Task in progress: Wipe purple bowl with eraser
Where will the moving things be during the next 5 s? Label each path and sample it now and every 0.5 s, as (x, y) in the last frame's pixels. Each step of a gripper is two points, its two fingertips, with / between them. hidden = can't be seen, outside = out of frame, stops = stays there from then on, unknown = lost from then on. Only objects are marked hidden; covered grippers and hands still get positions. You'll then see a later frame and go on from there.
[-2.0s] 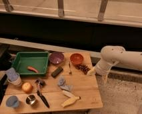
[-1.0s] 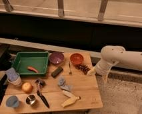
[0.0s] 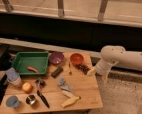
robot's right gripper: (90, 75)/(105, 82) (88, 75)/(104, 82) (74, 72)/(90, 77) (58, 67)/(74, 69) (54, 66)/(70, 67) (54, 65)/(70, 67) (50, 62)/(66, 64) (45, 59)/(60, 61) (45, 59)/(61, 61) (51, 65)/(66, 68) (53, 68)/(67, 71)

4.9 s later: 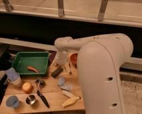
dark rectangular eraser: (57, 72) (57, 72) (57, 72) (57, 72) (57, 72) (57, 72) (57, 72) (58, 71) (59, 65) (58, 60) (57, 58)
robot's right gripper: (53, 67)/(67, 71) (54, 67)/(67, 71) (53, 67)/(67, 71) (53, 66)/(66, 70) (53, 66)/(66, 69) (55, 68)/(67, 71) (58, 69)/(63, 70) (62, 67)/(62, 68) (63, 62)/(64, 62) (60, 55)/(61, 55) (60, 55)/(61, 55)

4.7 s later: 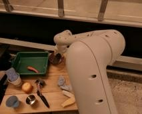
dark rectangular eraser: (57, 59) (56, 57) (55, 55) (54, 57) (56, 56) (56, 56) (55, 55) (54, 57) (55, 57) (55, 56) (54, 57)
robot's right gripper: (61, 55)/(61, 55) (60, 52)/(61, 53) (59, 50)/(59, 50) (59, 53)/(60, 53) (60, 51)/(61, 52) (58, 52)/(58, 52) (58, 52)/(59, 52) (58, 52)/(58, 52) (60, 54)/(60, 54) (59, 50)/(60, 51) (57, 53)/(57, 54)

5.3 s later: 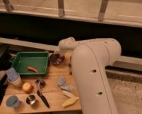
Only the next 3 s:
dark rectangular eraser: (55, 58) (55, 58) (56, 57) (56, 57) (56, 56) (56, 55) (55, 55)
robot's right gripper: (59, 54)/(60, 54) (62, 50)/(62, 50) (60, 51)/(60, 51) (62, 53)/(63, 53) (65, 50)/(66, 51) (59, 49)/(60, 50) (62, 51)/(63, 52)

